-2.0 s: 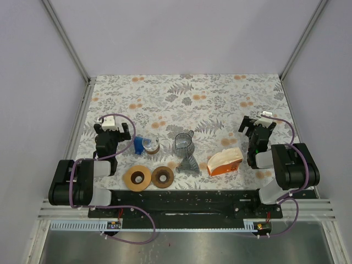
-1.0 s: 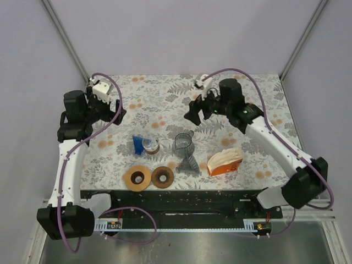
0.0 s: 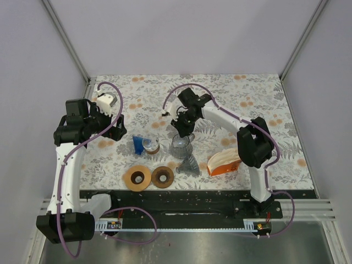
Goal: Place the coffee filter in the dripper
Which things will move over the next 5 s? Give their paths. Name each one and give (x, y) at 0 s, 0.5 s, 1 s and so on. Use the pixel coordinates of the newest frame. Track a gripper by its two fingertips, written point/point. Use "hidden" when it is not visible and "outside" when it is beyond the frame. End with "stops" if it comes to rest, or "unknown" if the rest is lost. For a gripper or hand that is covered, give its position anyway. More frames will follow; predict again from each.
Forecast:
glass coffee server: (181, 146) (185, 135) (189, 125) stops
dark wooden ring: (162, 177) (162, 177) (162, 177) (162, 177) (162, 177) (162, 177) (163, 179) (163, 181) (167, 168) (176, 147) (185, 126)
robot's right gripper: (181, 137)/(181, 136) (190, 124)/(190, 124) (194, 116)/(194, 116) (191, 120)/(197, 115) (164, 145)/(174, 129) (163, 171)/(169, 159) (164, 174)/(168, 166) (165, 175)/(168, 170) (165, 154)/(167, 147) (189, 114)/(194, 109) (192, 117)/(196, 112)

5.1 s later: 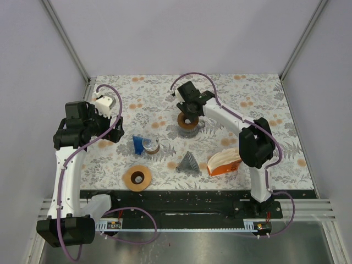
ribbed glass dripper: (188, 164) (188, 164) (188, 164) (188, 164) (187, 164) hidden (184, 131) (178, 131) (175, 130) (177, 125) (181, 116)
robot's left gripper: (106, 124)/(124, 132) (106, 124)/(124, 132) (106, 124)/(124, 132) (106, 124)/(124, 132) (105, 124)/(123, 132) (105, 121)/(123, 129) (138, 115)/(151, 128) (158, 119)/(171, 129) (168, 124)/(168, 124) (167, 116)/(167, 116) (172, 107)/(173, 107)
robot's right gripper: (191, 117)/(196, 113) (189, 119)/(197, 112) (189, 114)/(200, 106) (186, 158)/(199, 150) (185, 167)/(187, 166) (186, 163)/(186, 163) (190, 146)/(190, 146) (183, 139)/(183, 139) (178, 137)/(178, 137) (174, 138)/(181, 118) (185, 104)/(198, 100)

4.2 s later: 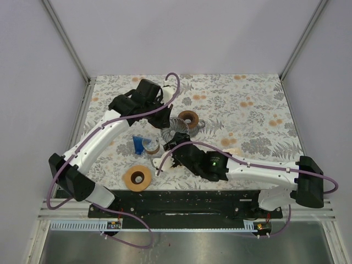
ribbed glass dripper: (175, 130) (179, 121) (183, 113) (186, 106) (186, 108) (187, 111) stops
robot's left gripper: (169, 125)/(169, 126) (166, 106)/(166, 106) (176, 109)/(176, 109) (180, 106)/(180, 106) (181, 110)/(182, 110) (180, 114)/(181, 114) (181, 115)/(181, 115) (180, 113)/(181, 113) (181, 113)/(181, 113) (181, 111)/(185, 111) (178, 110)/(184, 110)
robot's right gripper: (178, 141)/(176, 132) (182, 114)/(197, 100) (186, 107)/(195, 106) (193, 105)/(194, 105) (195, 108)/(196, 108) (194, 112)/(195, 112) (194, 113)/(195, 113) (194, 112)/(194, 112) (194, 112)/(194, 112) (193, 114)/(197, 114) (191, 111)/(198, 111)

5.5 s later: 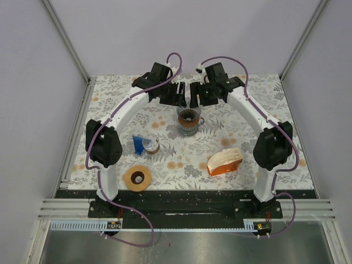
white paper coffee filter: (224, 158) (224, 158) (224, 158) (224, 158) (224, 158) (224, 158) (222, 157) (219, 154) (211, 130) (188, 106) (187, 102)
robot's left gripper: (175, 104)/(186, 106) (178, 94)/(187, 99) (219, 138)/(223, 147) (222, 144)/(224, 147) (224, 148)/(225, 150) (224, 149)/(225, 150) (224, 149)/(224, 149) (223, 145)/(223, 145) (212, 119)/(212, 119) (187, 94)/(187, 94) (182, 88)/(182, 88)
robot's right gripper: (190, 107)/(203, 105) (230, 94)/(244, 96) (239, 101)/(253, 105) (240, 102)/(255, 106) (240, 104)/(254, 108) (240, 104)/(254, 108) (240, 104)/(254, 109) (239, 105)/(253, 109) (241, 100)/(255, 104) (208, 87)/(222, 87) (183, 95)/(195, 94)

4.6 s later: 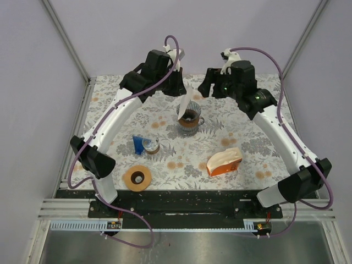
white paper coffee filter: (185, 102) (187, 102) (190, 102) (190, 105) (189, 107) (189, 108) stops
robot's left gripper: (185, 92)/(185, 92) (182, 88)/(182, 88) (177, 93)/(177, 93) (177, 100)/(177, 100) (176, 105)/(176, 105) (177, 107)/(177, 107) (176, 107)/(176, 107) (171, 102)/(177, 103) (168, 104)/(176, 104) (173, 111)/(179, 110) (177, 111)/(178, 111)
robot's right gripper: (199, 88)/(213, 87) (184, 95)/(194, 95) (197, 96)/(197, 96) (198, 103)/(198, 103) (194, 103)/(196, 103) (193, 101)/(201, 99) (191, 104)/(191, 104) (188, 115)/(188, 115) (188, 120)/(188, 120) (188, 120)/(188, 120) (186, 117)/(186, 117)

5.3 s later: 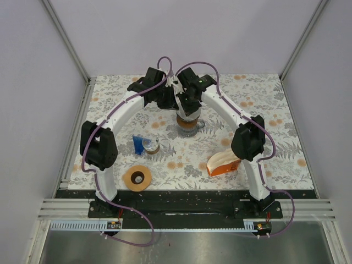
glass coffee server: (188, 126) (188, 126) (188, 126) (188, 126) (188, 126) (188, 126) (189, 124) (190, 122) (204, 110) (214, 103) hidden
dark wooden ring: (187, 120) (187, 120) (187, 120) (187, 120) hidden hidden hidden (189, 114) (204, 102) (213, 95) hidden
ribbed glass dripper: (188, 112) (188, 112) (188, 113) (188, 113) hidden hidden hidden (189, 108) (204, 96) (214, 89) (216, 87)
white paper coffee filter: (188, 109) (188, 110) (188, 111) (188, 111) hidden hidden hidden (189, 106) (204, 94) (213, 86) (215, 85)
robot's left gripper: (178, 109)/(179, 109) (177, 110)/(178, 110) (175, 112)/(179, 111) (172, 111)/(181, 111) (167, 104)/(181, 104) (127, 86)/(143, 83) (112, 90)/(127, 84) (111, 89)/(126, 83) (112, 89)/(126, 83) (111, 90)/(126, 85) (111, 110)/(126, 112)
robot's right gripper: (187, 115)/(187, 115) (186, 109)/(186, 109) (190, 101)/(193, 100) (192, 104)/(197, 101) (189, 109)/(192, 106) (173, 136)/(173, 136) (179, 135)/(179, 135) (182, 131)/(182, 131) (195, 119)/(195, 119) (209, 112)/(209, 112) (192, 114)/(196, 109)

